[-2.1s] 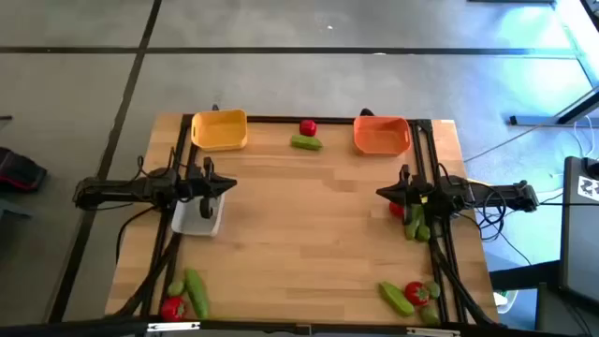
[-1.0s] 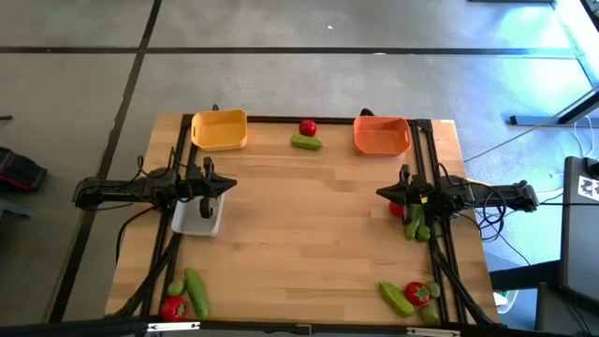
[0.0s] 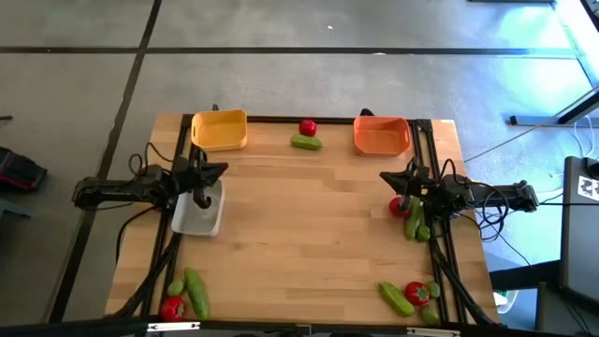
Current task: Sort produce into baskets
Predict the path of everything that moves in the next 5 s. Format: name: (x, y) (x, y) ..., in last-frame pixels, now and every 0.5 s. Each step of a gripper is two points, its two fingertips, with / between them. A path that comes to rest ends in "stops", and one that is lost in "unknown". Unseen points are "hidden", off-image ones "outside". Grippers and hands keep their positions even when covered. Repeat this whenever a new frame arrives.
short green cucumber: (306, 142) (306, 142) (306, 142) (306, 142) (306, 142) (306, 142) (306, 142) (306, 142) (307, 142) (304, 140) (292, 133)
robot's left gripper: (227, 164)/(227, 165) (239, 147)/(239, 148) (263, 131)/(263, 132) (276, 121)/(281, 129) (284, 126)/(293, 138) (295, 135)/(302, 146) (299, 127)/(305, 138) (299, 132)/(302, 143) (298, 137)/(300, 148) (296, 142)/(297, 150) (279, 131)/(282, 139)

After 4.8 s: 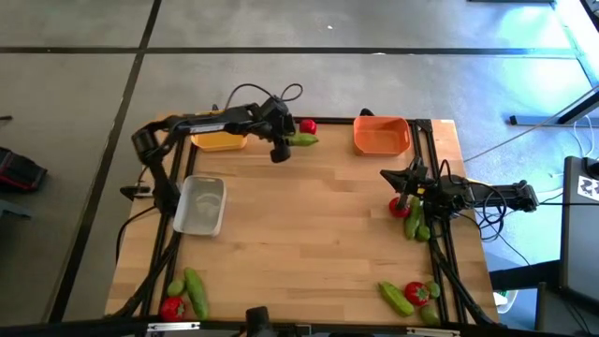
short green cucumber: (301, 139) (274, 125) (242, 118) (233, 122) (233, 126) (233, 129) (231, 132) stops
robot's left gripper: (290, 137)/(292, 144) (257, 123)/(261, 132) (225, 124)/(232, 129) (222, 133)/(231, 135) (224, 138)/(232, 140) (224, 138)/(232, 141) (220, 135)/(232, 140) (229, 127)/(240, 133) (252, 120)/(261, 128) (262, 115)/(273, 126) (278, 116)/(288, 127)

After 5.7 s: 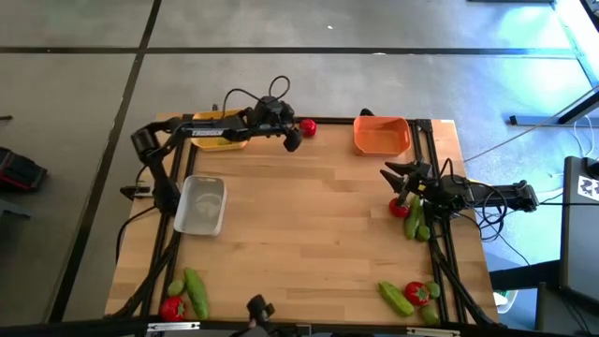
small red apple: (308, 128) (308, 128) (308, 128) (308, 128) (308, 128) (308, 128) (310, 129) (312, 131) (316, 136) (328, 136) (343, 146)
robot's left gripper: (297, 120)/(305, 131) (302, 114)/(311, 125) (300, 103)/(309, 114) (302, 107)/(312, 117) (307, 115)/(316, 125) (306, 119)/(314, 129) (309, 124)/(316, 135) (310, 128)/(315, 135) (316, 130)/(320, 137) (327, 126)/(331, 134) (334, 129)/(338, 138)

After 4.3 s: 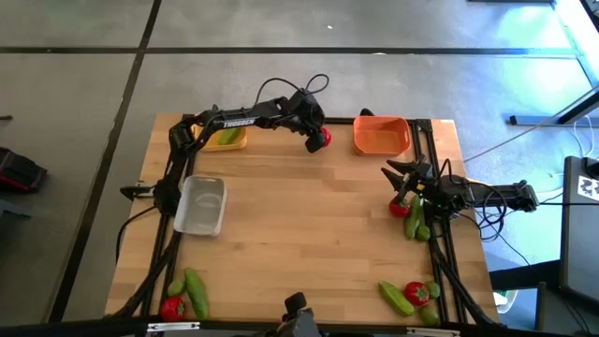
small red apple: (322, 137) (336, 136) (354, 160) (357, 172) (345, 166) (349, 157) (349, 158) (349, 158) (348, 158) (348, 158) hidden
robot's left gripper: (322, 128)/(326, 137) (336, 124)/(340, 132) (332, 134)/(336, 142) (337, 145)/(341, 158) (330, 156)/(332, 170) (307, 166)/(309, 179) stops
robot's right gripper: (382, 168)/(387, 162) (382, 168)/(386, 162) (382, 169)/(386, 162) (379, 174)/(383, 167) (371, 179)/(375, 172) (368, 172)/(372, 165) (353, 165)/(362, 151) (343, 163)/(351, 145) (344, 163)/(351, 145) (344, 161)/(349, 143) (347, 167)/(350, 149)

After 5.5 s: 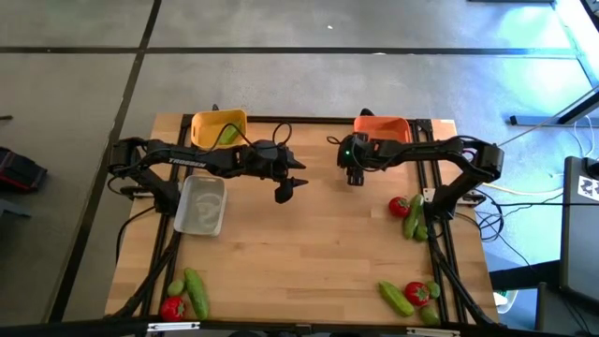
small red apple: hidden hidden (364, 129) (369, 126) (370, 127) (366, 131) (366, 133) (374, 134) (378, 134) stops
robot's right gripper: (347, 165)/(349, 153) (345, 163)/(347, 152) (355, 142)/(360, 131) (369, 127)/(377, 119) (368, 132)/(376, 124) (361, 134)/(368, 127) (360, 135)/(370, 125) (366, 128)/(376, 117) (373, 142)/(383, 130) (373, 166)/(381, 153) (375, 178)/(382, 164)

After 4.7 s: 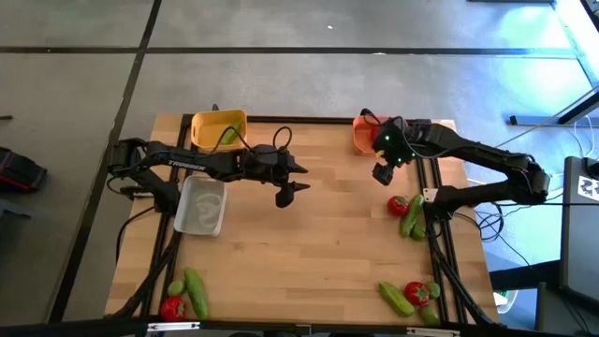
red tomato with green stem: (398, 206) (398, 206) (398, 206) (398, 206) (398, 206) (398, 206) (398, 206) (398, 204) (395, 198) (382, 173) (373, 146)
robot's right gripper: (374, 172)/(381, 159) (377, 182)/(384, 169) (388, 191)/(397, 179) (395, 205)/(403, 193) (394, 206)/(403, 193) (394, 208)/(403, 195) (394, 209)/(403, 197) (394, 213)/(406, 199) (394, 208)/(401, 198) (380, 179)/(389, 169) (368, 146)/(378, 137)

